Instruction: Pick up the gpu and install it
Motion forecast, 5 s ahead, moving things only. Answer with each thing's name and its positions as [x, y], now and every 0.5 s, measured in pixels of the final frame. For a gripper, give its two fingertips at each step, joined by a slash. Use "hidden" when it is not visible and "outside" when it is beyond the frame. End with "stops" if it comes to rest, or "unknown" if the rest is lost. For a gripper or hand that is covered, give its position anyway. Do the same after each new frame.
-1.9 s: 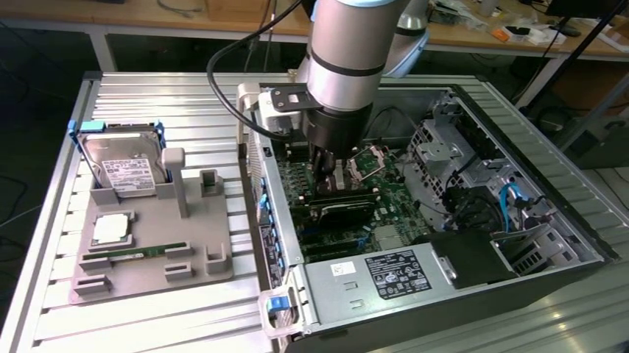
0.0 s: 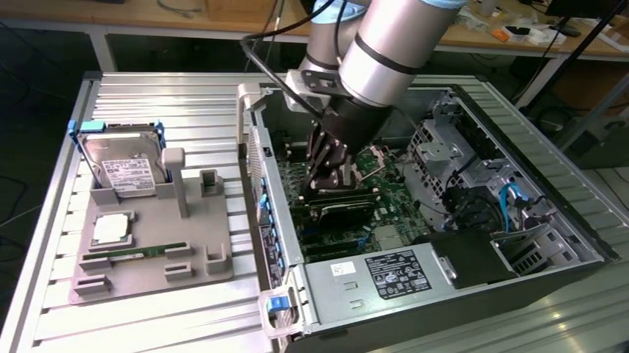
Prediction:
gripper: [309, 192]/[309, 193] [309, 189]/[309, 189] [306, 190]/[306, 191] [300, 192]/[300, 192] [295, 192]/[295, 192] [287, 192]/[287, 192] [284, 193]/[284, 194] [285, 195]/[285, 195] [289, 195]/[289, 195] stops

